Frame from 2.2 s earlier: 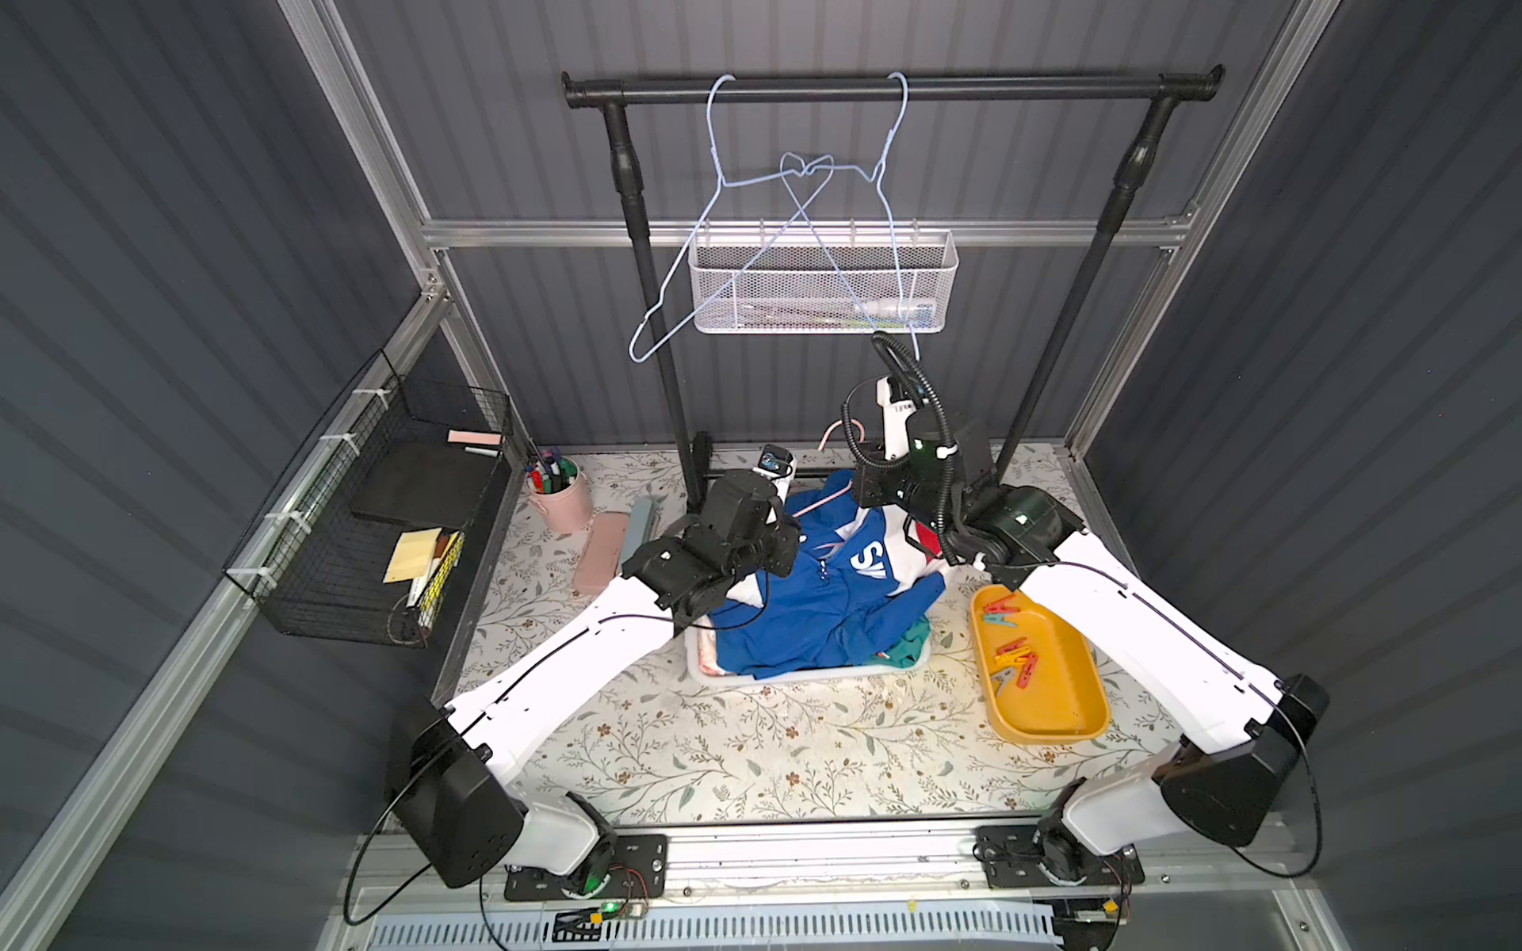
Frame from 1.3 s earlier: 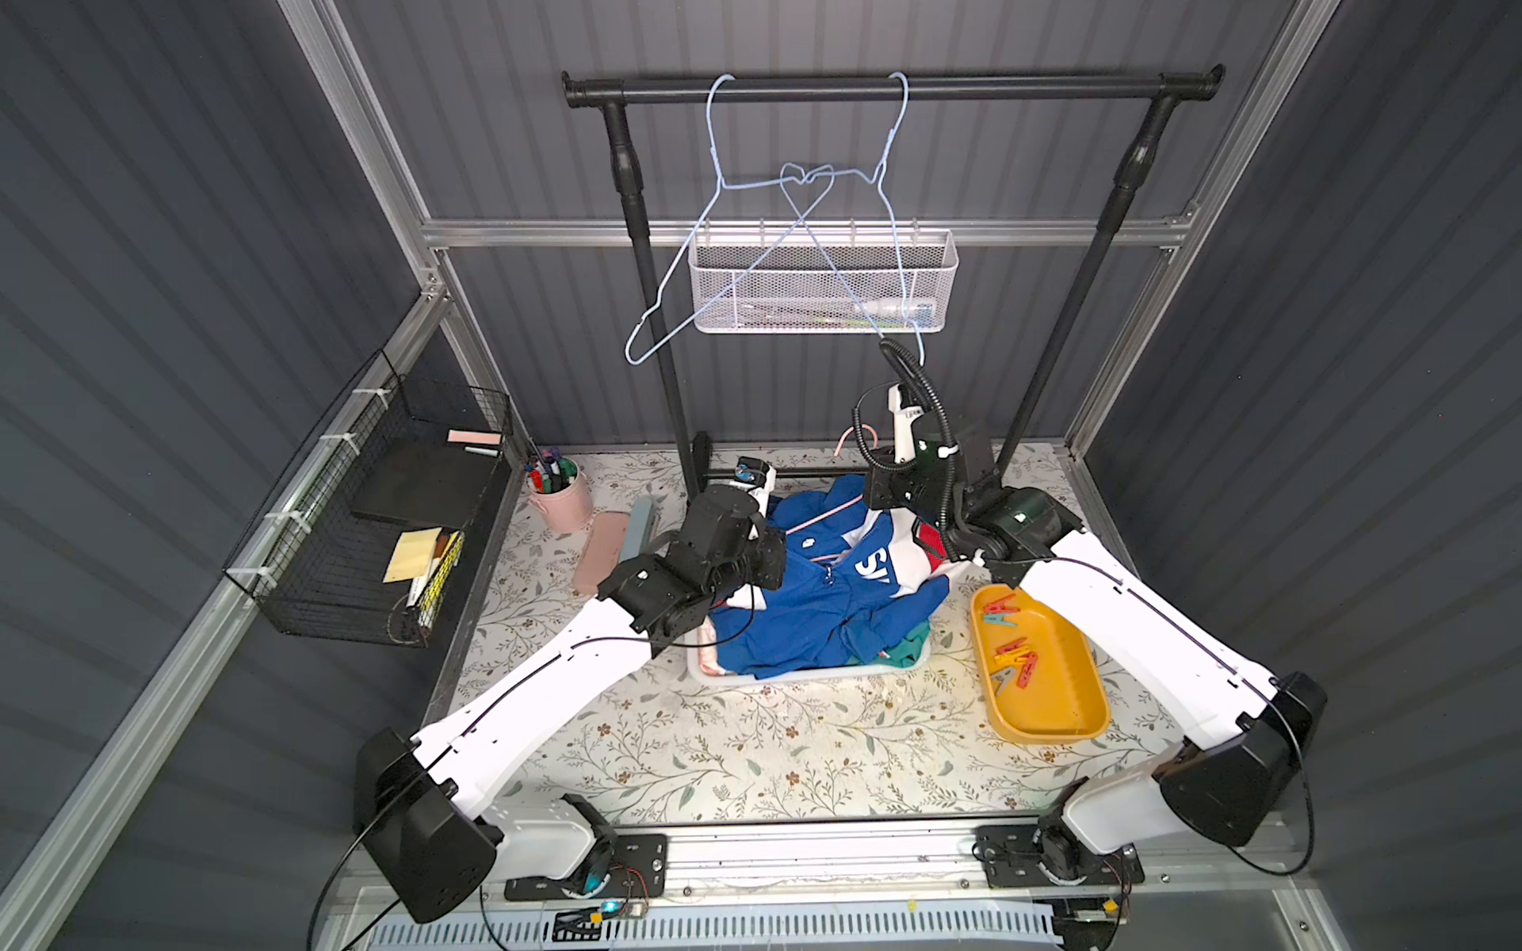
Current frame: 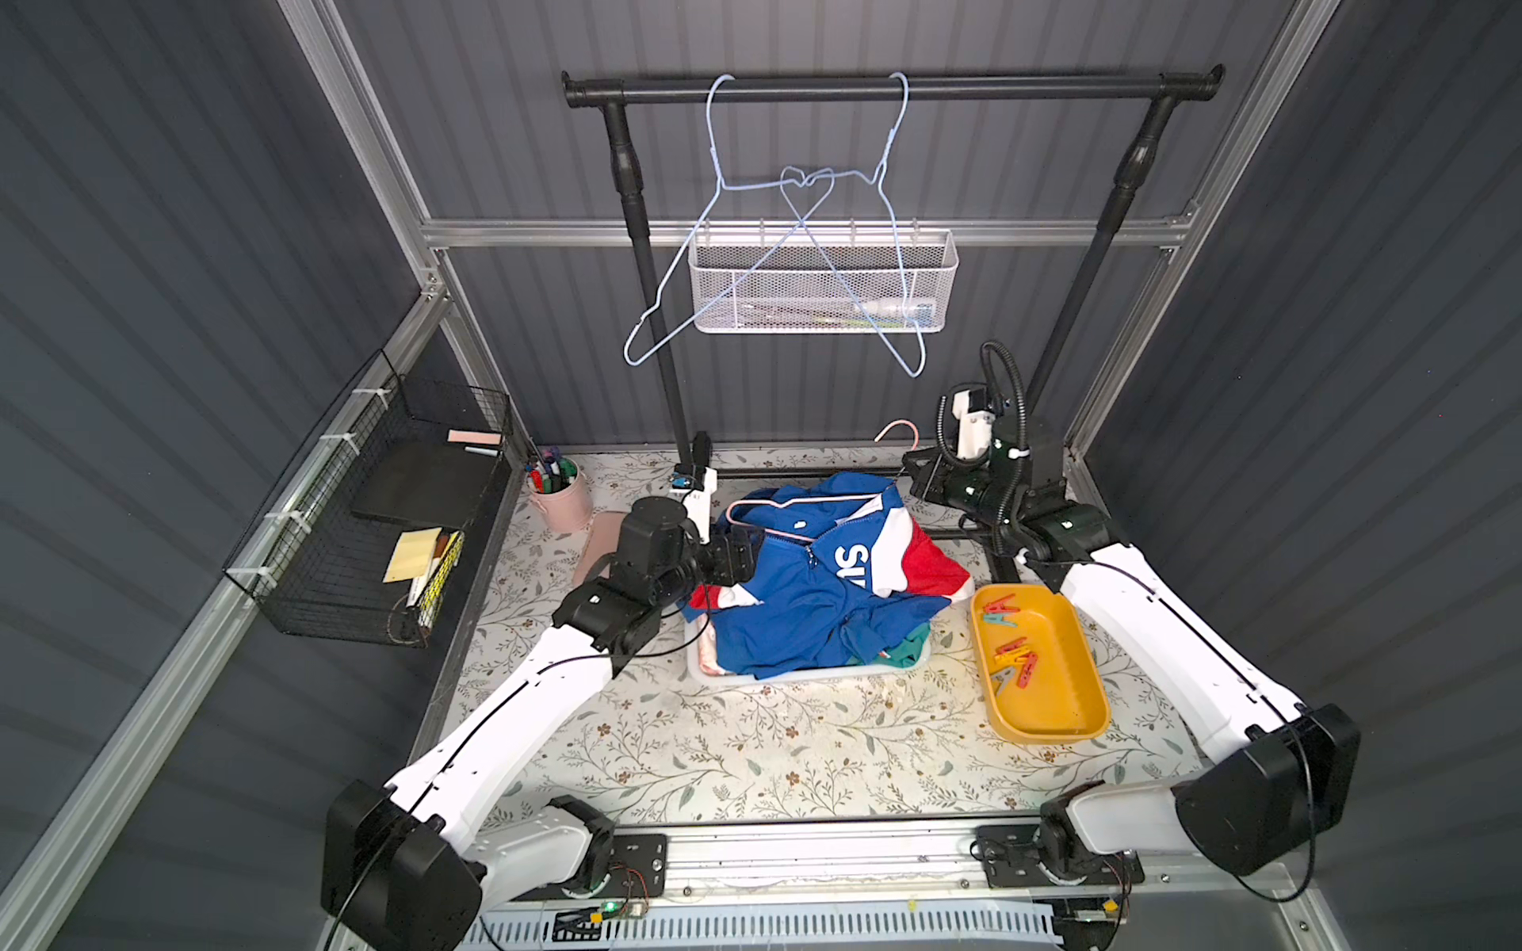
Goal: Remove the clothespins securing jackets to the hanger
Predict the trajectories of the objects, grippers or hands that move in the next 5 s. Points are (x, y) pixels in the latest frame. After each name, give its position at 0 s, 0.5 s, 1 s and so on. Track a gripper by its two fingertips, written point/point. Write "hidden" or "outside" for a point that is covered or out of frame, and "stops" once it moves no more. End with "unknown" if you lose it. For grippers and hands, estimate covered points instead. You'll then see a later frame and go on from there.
pink wire hanger: (828, 495) (828, 487) (811, 465) (794, 443) (775, 421) (765, 388) (794, 392) (838, 422) (844, 433) (846, 439) (836, 445)
robot's left gripper: (719, 529)/(762, 533) (707, 504)/(756, 519) (740, 505)/(755, 511) (736, 496)/(739, 497) (680, 446)/(683, 446) (632, 400)/(635, 400) (701, 416)/(704, 417) (727, 412)/(729, 413) stops
robot's right gripper: (905, 457)/(907, 458) (905, 448)/(906, 448) (897, 443)/(898, 444) (883, 441)/(898, 451) (882, 444)/(904, 458) (875, 463)/(897, 477) (897, 452)/(904, 469) (928, 458)/(924, 479) (949, 469)/(937, 489) (949, 496)/(941, 508) (946, 516)/(944, 519)

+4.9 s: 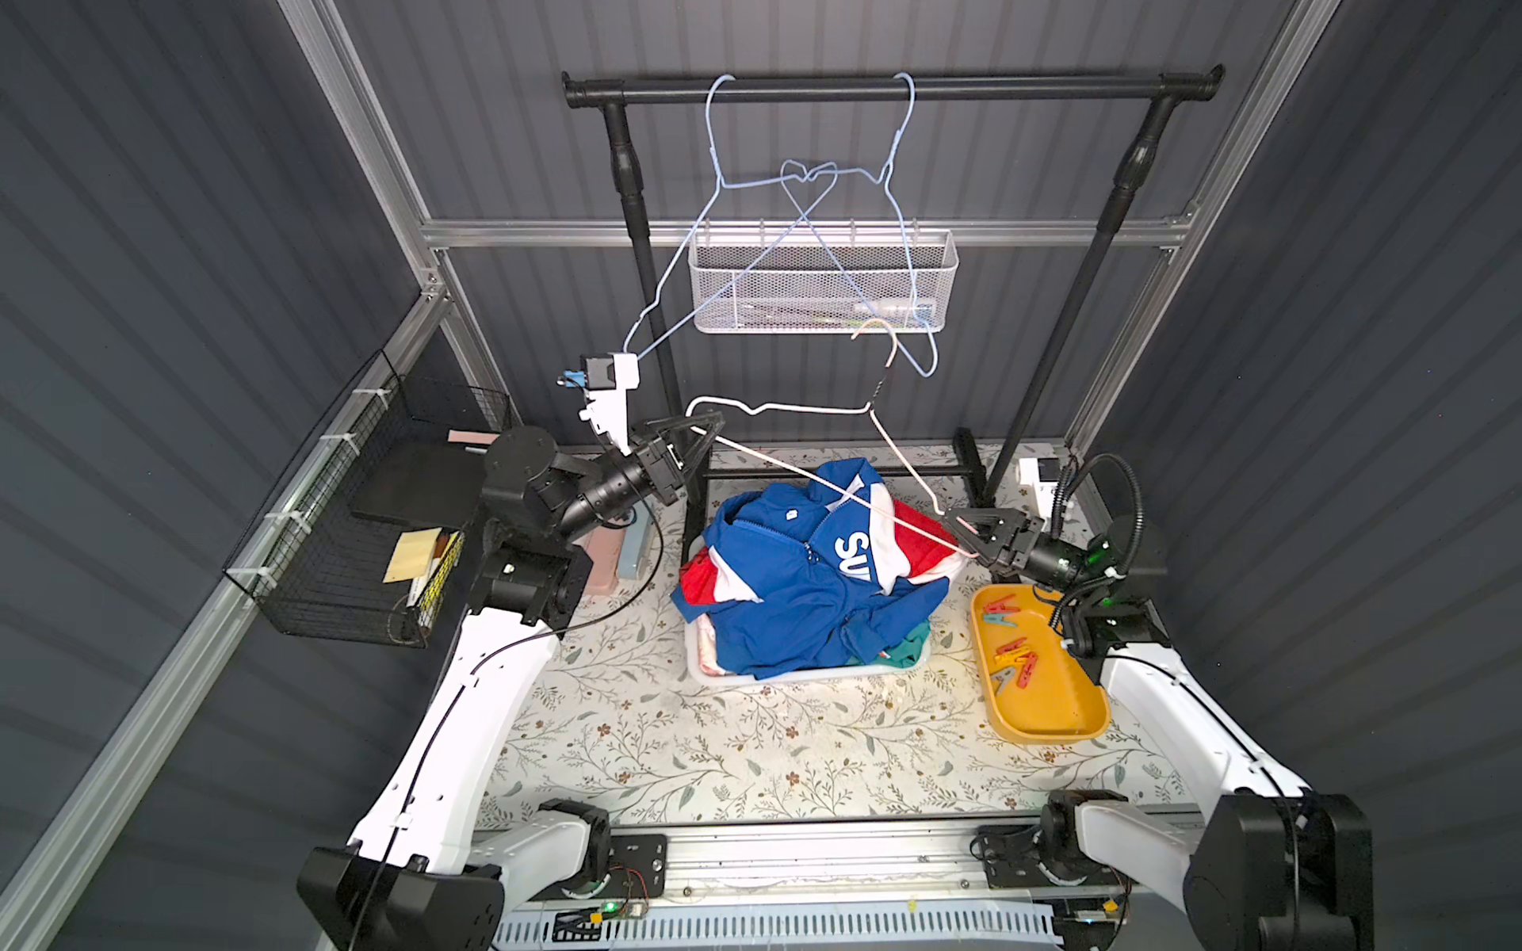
pink wire hanger: (837, 442) (825, 464) (987, 402) (1134, 269) (1093, 175) (1046, 204) (1044, 223) stops
robot's left gripper: (722, 418)/(724, 418) (703, 429)/(734, 439) (682, 436)/(726, 448) (683, 448)/(729, 462) (687, 464)/(732, 477) (687, 466)/(732, 479) (687, 466)/(732, 480) (684, 491)/(731, 499) (741, 555)/(784, 559) (775, 572)/(777, 573) (836, 576)/(839, 578)
robot's right gripper: (945, 515)/(943, 519) (954, 525)/(954, 525) (1066, 468)/(1068, 469) (1206, 367)/(1209, 368) (1152, 266)/(1157, 266) (1101, 287)/(1105, 286) (1076, 311)/(1136, 307) (1018, 496)/(1086, 514) (928, 565)/(973, 594) (888, 547)/(891, 549) (848, 552)/(850, 552)

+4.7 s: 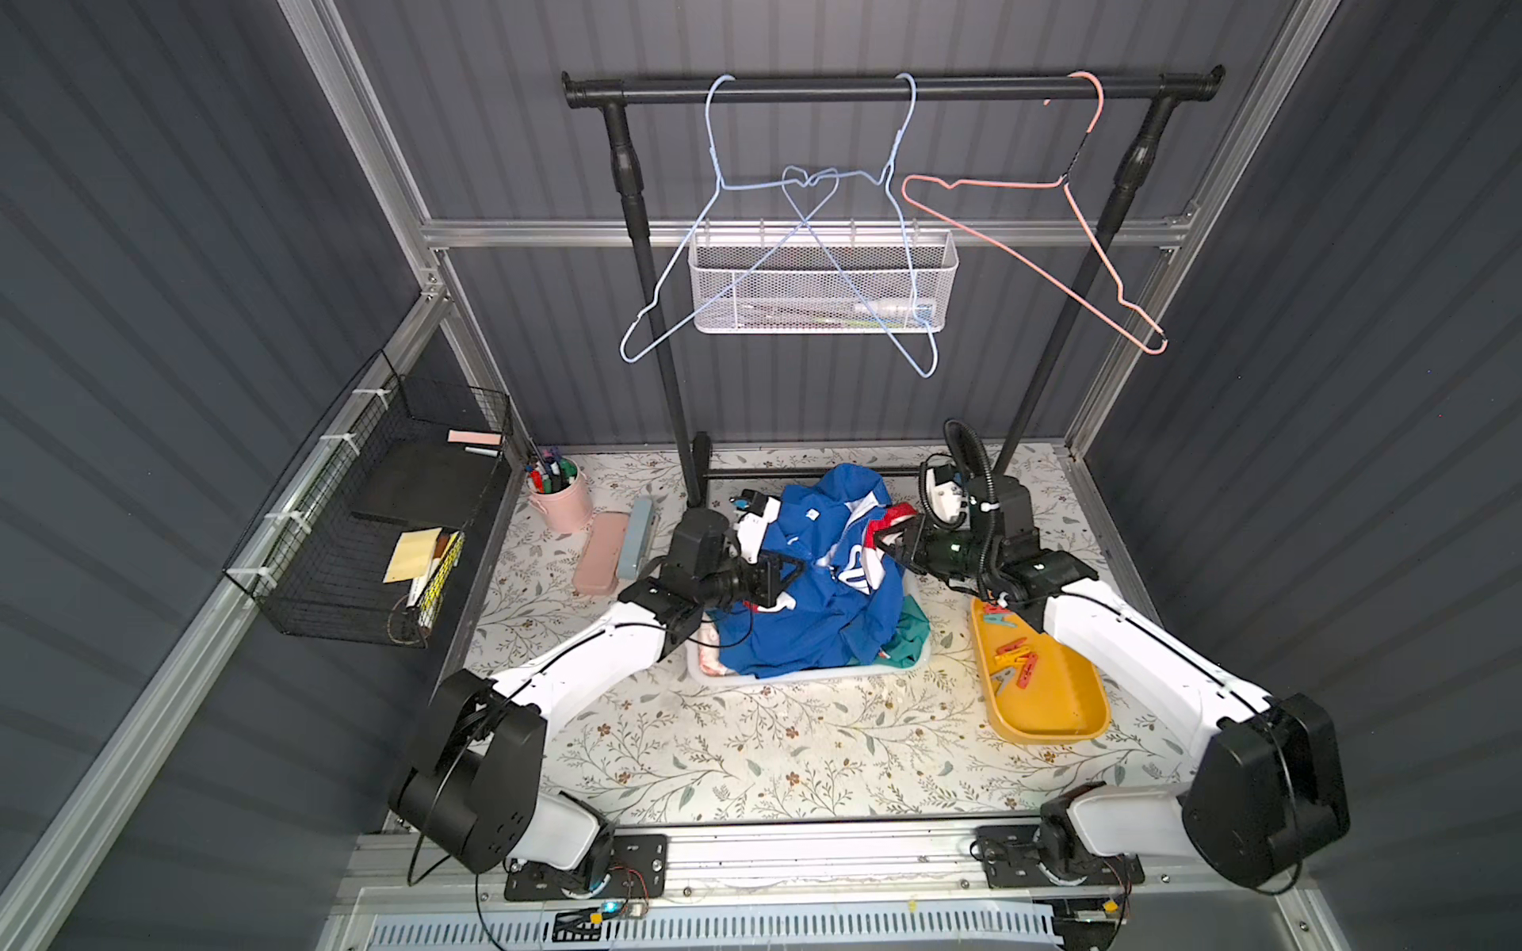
blue, red and white jacket: (818, 575) (821, 587) (811, 587) (805, 602) (806, 610) (816, 615) (828, 621) (826, 633) stops
white laundry basket: (806, 609) (806, 606) (801, 604) (798, 610) (797, 615) (799, 620) (804, 624) (802, 633) stops
robot's left gripper: (800, 566)/(803, 566) (826, 601)/(830, 602) (814, 638)/(817, 639) (791, 582)/(827, 587) (803, 514)/(818, 516) (809, 572)/(810, 572) (811, 578)/(812, 578) (809, 588)/(811, 589) (804, 601)/(805, 601) (789, 592)/(820, 597) (735, 532)/(792, 532)
robot's right gripper: (873, 538)/(875, 539) (835, 569)/(837, 569) (810, 615)/(813, 616) (812, 630)/(817, 632) (818, 638)/(846, 644) (857, 589)/(897, 603) (819, 510)/(849, 522) (799, 576)/(802, 577) (801, 590)/(802, 591) (804, 581)/(820, 587) (809, 571)/(843, 580)

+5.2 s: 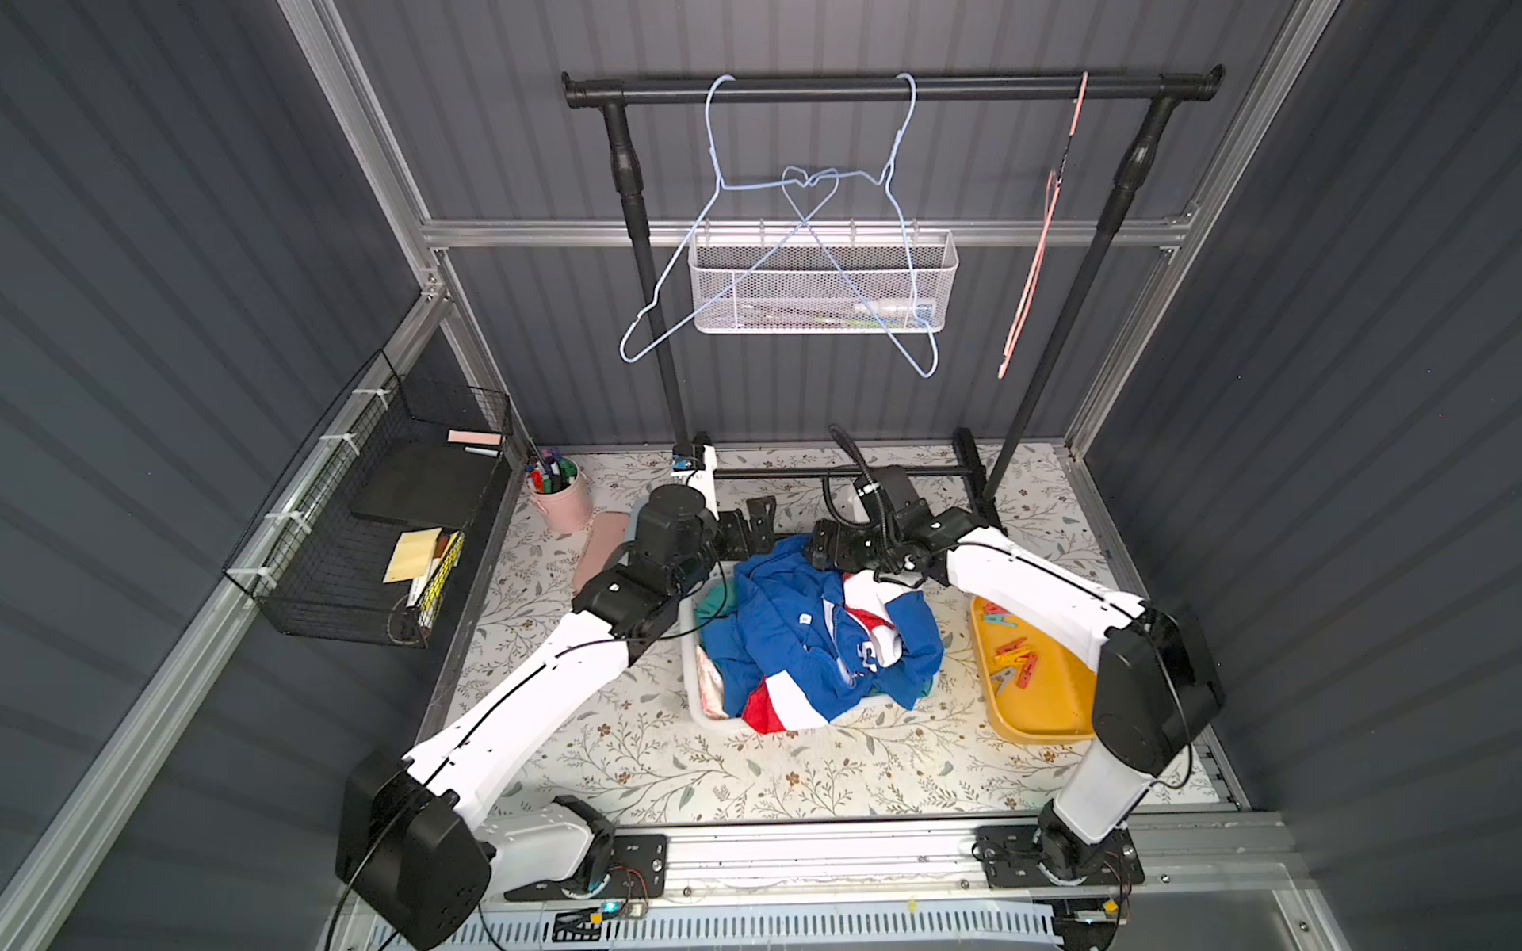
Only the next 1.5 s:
robot's left gripper: (715, 505)/(774, 502) (629, 469)/(701, 461) (574, 517)/(638, 502) (573, 523)/(635, 512)
robot's right gripper: (803, 551)/(853, 563) (862, 506)/(919, 511) (984, 563)/(1047, 576) (986, 563)/(1046, 573)

